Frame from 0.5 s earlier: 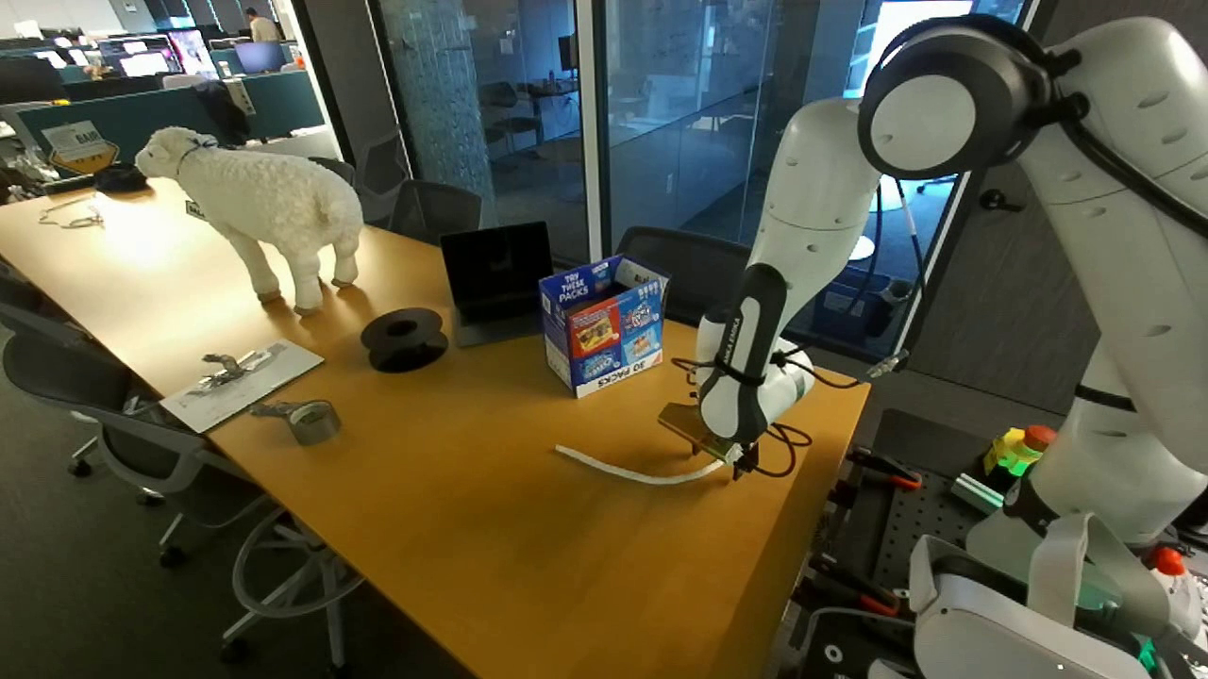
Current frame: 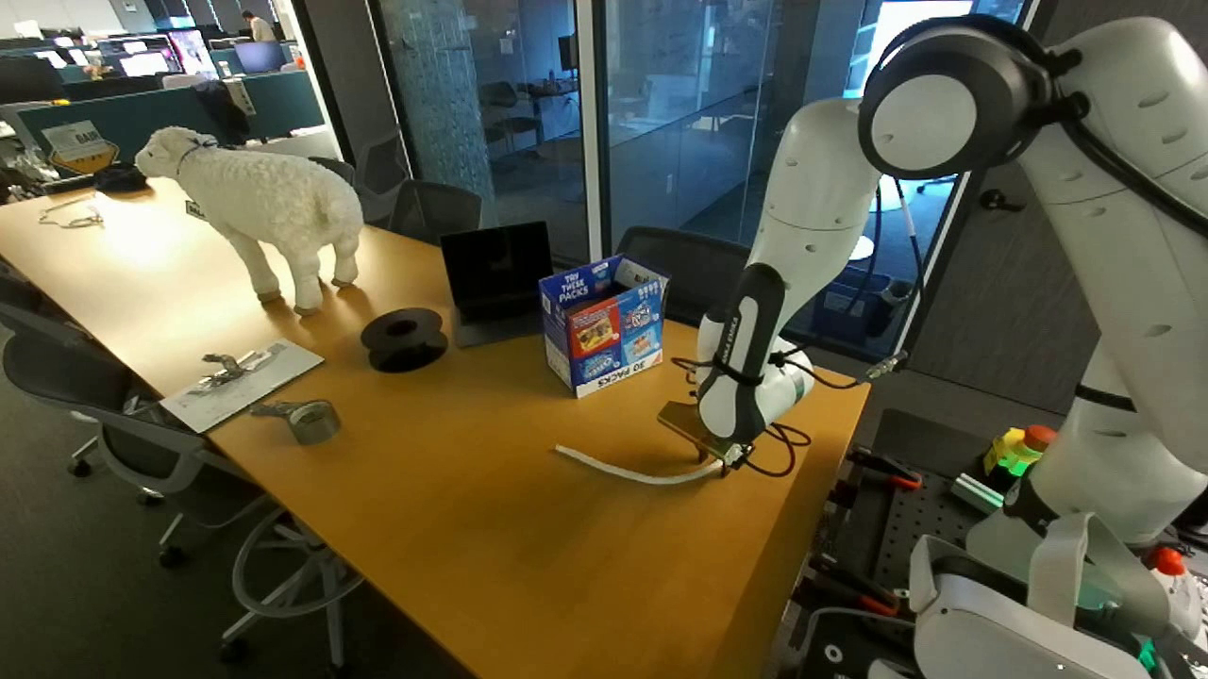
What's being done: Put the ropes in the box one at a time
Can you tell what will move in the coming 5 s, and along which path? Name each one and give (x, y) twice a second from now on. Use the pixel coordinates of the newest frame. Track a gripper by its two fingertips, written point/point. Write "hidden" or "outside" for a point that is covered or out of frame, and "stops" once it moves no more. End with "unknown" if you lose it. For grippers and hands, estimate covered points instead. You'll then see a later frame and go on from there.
white rope: (668, 468) (659, 431) (649, 394) (638, 356) (615, 287) (591, 219) (586, 211) (589, 231) (593, 213) (598, 197) (595, 210)
gripper: (726, 474)/(704, 460) (716, 467)/(711, 465) (696, 405)/(692, 402) (667, 308)/(663, 305) (638, 203)/(634, 200) (601, 120)/(597, 116) (592, 162)/(589, 158) (597, 170)/(594, 167) (607, 150)/(603, 147) (609, 137)/(605, 134) (600, 156)/(597, 153)

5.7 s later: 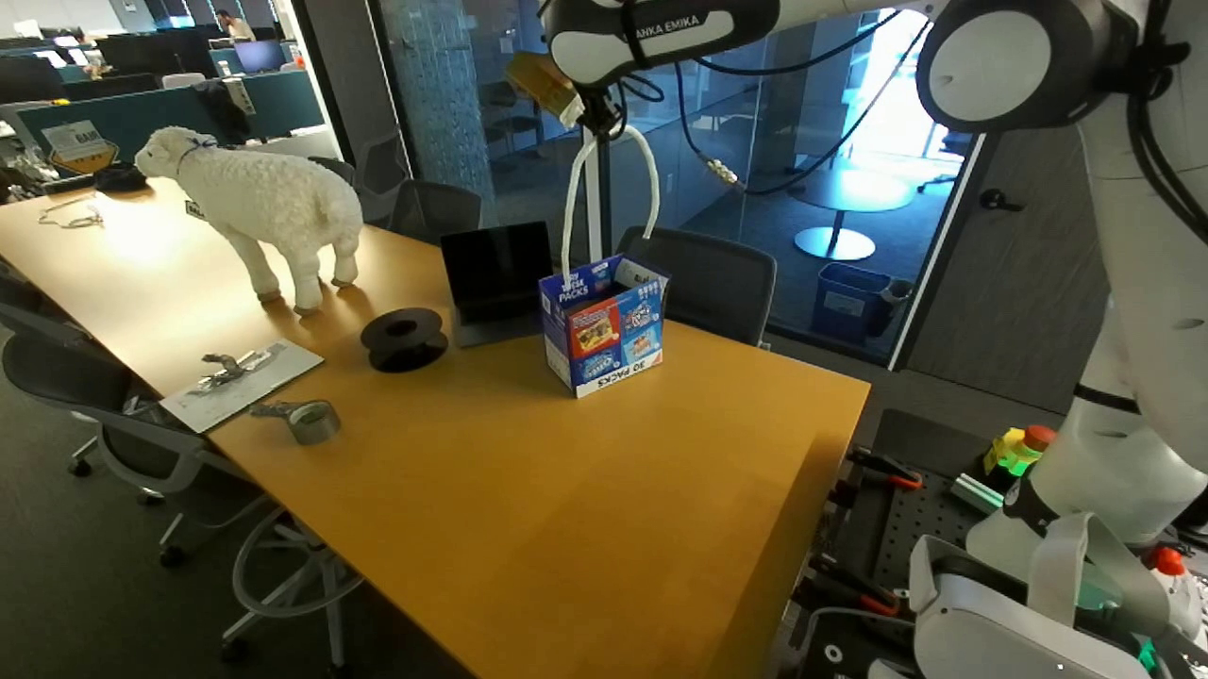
white rope: (604, 196) (606, 217) (604, 242) (601, 290) (598, 306) (595, 314) stops
gripper: (605, 137)/(601, 134) (602, 158)/(598, 156) (593, 190)/(590, 187) (588, 212)/(581, 208) (596, 227)/(566, 217) (612, 236)/(562, 234) (669, 245)/(609, 257) (738, 235)/(686, 256) (743, 221)/(706, 239) (806, 224)/(780, 248) (819, 231)/(797, 258)

